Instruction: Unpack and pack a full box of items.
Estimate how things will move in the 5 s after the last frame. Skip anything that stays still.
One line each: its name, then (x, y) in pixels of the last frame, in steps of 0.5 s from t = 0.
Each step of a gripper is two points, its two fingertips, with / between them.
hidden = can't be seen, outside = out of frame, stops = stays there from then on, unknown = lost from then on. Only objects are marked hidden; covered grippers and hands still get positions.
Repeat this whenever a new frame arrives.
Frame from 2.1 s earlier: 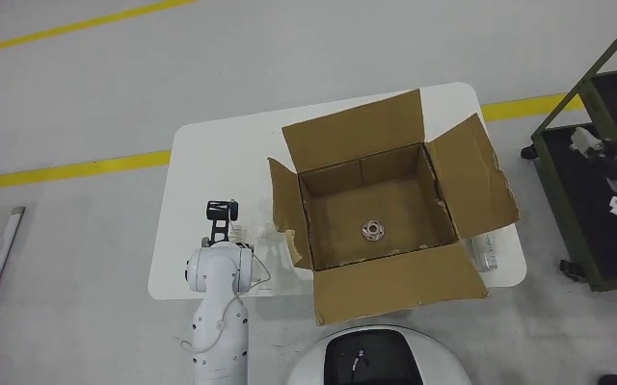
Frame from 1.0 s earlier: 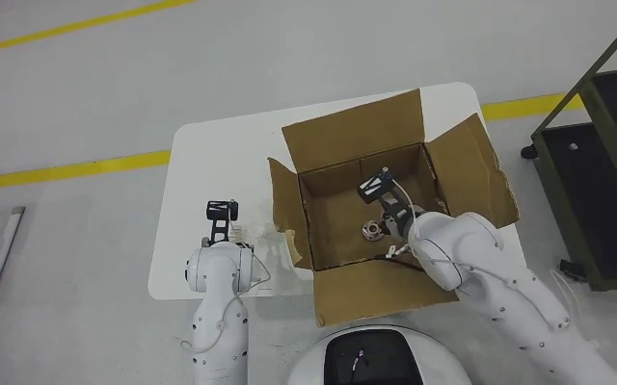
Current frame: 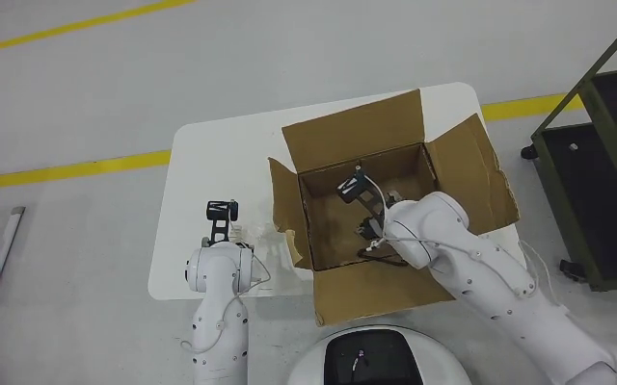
round metal flange: hidden hidden hidden hidden hidden hidden hidden hidden hidden (401, 173) (452, 157)
robot's right gripper: (352, 235)/(399, 200) (353, 238)/(401, 204) (354, 242)/(401, 209) (364, 235)/(390, 217) (361, 242)/(391, 221) (363, 239)/(382, 225) (361, 238)/(380, 225) (367, 233)/(374, 228) (358, 202)/(366, 198) (407, 165)/(415, 164) (412, 159)/(419, 158)

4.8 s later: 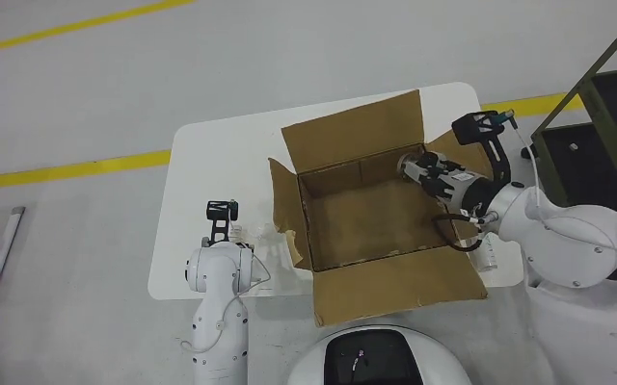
round metal flange: (410, 167) (514, 142) (537, 180) (514, 221) (508, 230) (505, 234) (502, 237) stops
robot's left gripper: (200, 247)/(256, 248) (200, 247)/(256, 248) (200, 247)/(256, 248) (200, 247)/(256, 248) (200, 247)/(256, 248) (200, 247)/(256, 248) (200, 247)/(256, 248) (200, 247)/(256, 248) (200, 247)/(256, 248) (200, 247)/(256, 247) (192, 257)/(248, 265)
robot's right gripper: (407, 167)/(415, 166) (503, 112)/(514, 112) (542, 180)/(554, 180) (514, 220)/(525, 219) (503, 232)/(513, 231) (499, 234)/(510, 232) (491, 224)/(522, 221) (561, 155)/(562, 155) (584, 115)/(585, 115) (553, 111)/(553, 111) (529, 112)/(530, 112)

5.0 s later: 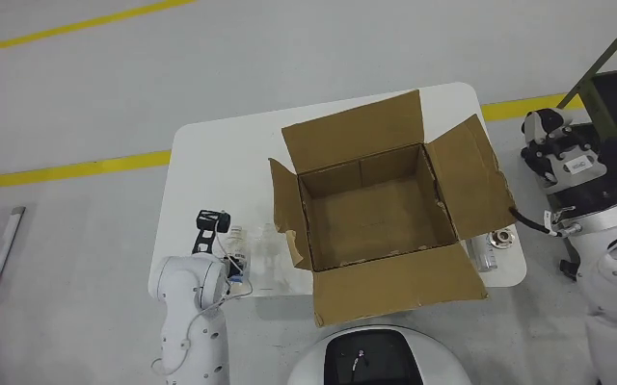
clear bottle with blue label: (235, 247) (235, 247) (235, 247) (231, 248) (227, 228) (222, 202) (220, 176) (239, 149) (300, 126) (317, 141) (348, 180)
robot's left gripper: (192, 257)/(248, 265) (197, 264)/(251, 267) (200, 260)/(251, 265) (207, 262)/(248, 265) (209, 248)/(235, 248) (206, 193)/(234, 188) (210, 186)/(238, 182) (222, 145)/(251, 141) (297, 132)/(324, 131) (315, 147)/(340, 146) (346, 187)/(370, 185)
robot's right gripper: (529, 112)/(530, 112) (514, 116)/(514, 115) (517, 116)/(517, 116) (517, 115)/(517, 115) (516, 113)/(517, 113) (527, 116)/(527, 116) (504, 137)/(505, 137) (491, 149)/(492, 149) (492, 153)/(493, 153) (489, 149)/(489, 149) (486, 153)/(486, 152)

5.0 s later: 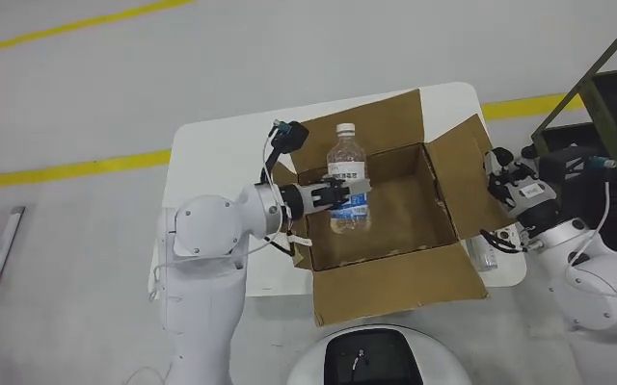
open cardboard box: (377, 208) (377, 208) (377, 208) (377, 208) (377, 208) (377, 208) (377, 208) (377, 208) (375, 208) (373, 209) (358, 212)
clear bottle with blue label: (348, 180) (360, 213) (355, 219) (349, 222) (348, 225) (350, 227) (353, 229) (360, 229) (363, 229) (363, 230) (350, 232)
robot's left gripper: (346, 187)/(370, 185) (351, 224)/(377, 221) (350, 224)/(376, 221) (332, 225)/(358, 221) (336, 231)/(361, 227) (335, 230)/(361, 226) (319, 227)/(372, 219) (333, 209)/(391, 206) (285, 193)/(340, 184) (277, 192)/(332, 182) (277, 192)/(332, 182)
robot's right gripper: (486, 153)/(486, 152) (487, 151)/(488, 151) (484, 152)/(485, 152) (482, 154)/(483, 154) (480, 152)/(480, 152) (479, 153)/(479, 153) (487, 144)/(488, 144) (501, 140)/(541, 140) (483, 172)/(509, 182) (475, 180)/(481, 182) (458, 188)/(458, 188)

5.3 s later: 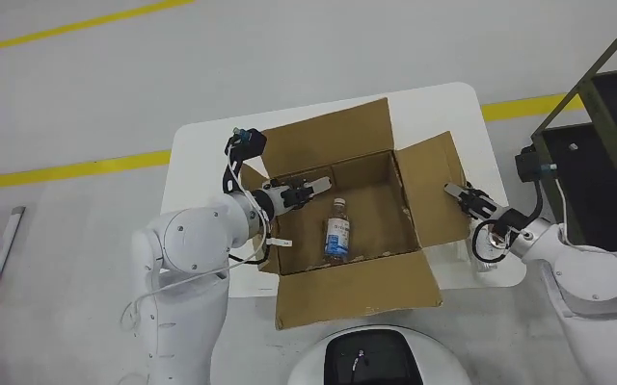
open cardboard box: (345, 213) (332, 218) stops
robot's left gripper: (277, 192)/(332, 182) (277, 192)/(332, 182) (277, 192)/(332, 182) (274, 188)/(329, 179) (172, 165)/(230, 142) (160, 173)/(217, 147) stops
robot's right gripper: (444, 186)/(444, 186) (432, 197)/(432, 197) (448, 185)/(483, 187) (482, 207)/(555, 177) (477, 219)/(544, 187) (475, 241)/(537, 209) (470, 247)/(531, 224) (469, 248)/(497, 238) (468, 248)/(503, 237) (464, 249)/(501, 237) (461, 251)/(489, 241)

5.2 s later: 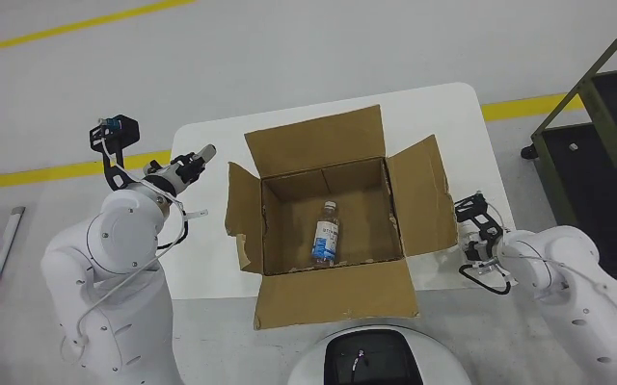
small white spray bottle: (471, 244) (482, 224) (510, 166) (466, 167) (433, 171) (327, 211) (316, 220) (307, 228) (299, 233) (297, 240) (299, 242)
robot's right gripper: (461, 251)/(487, 242) (469, 231)/(483, 229) (512, 156)/(513, 161) (465, 164)/(460, 169) (427, 171)/(424, 175) (318, 208)/(326, 212) (310, 215)/(319, 218) (299, 225)/(309, 229) (286, 223)/(309, 232) (293, 206)/(310, 213) (419, 165)/(419, 166)

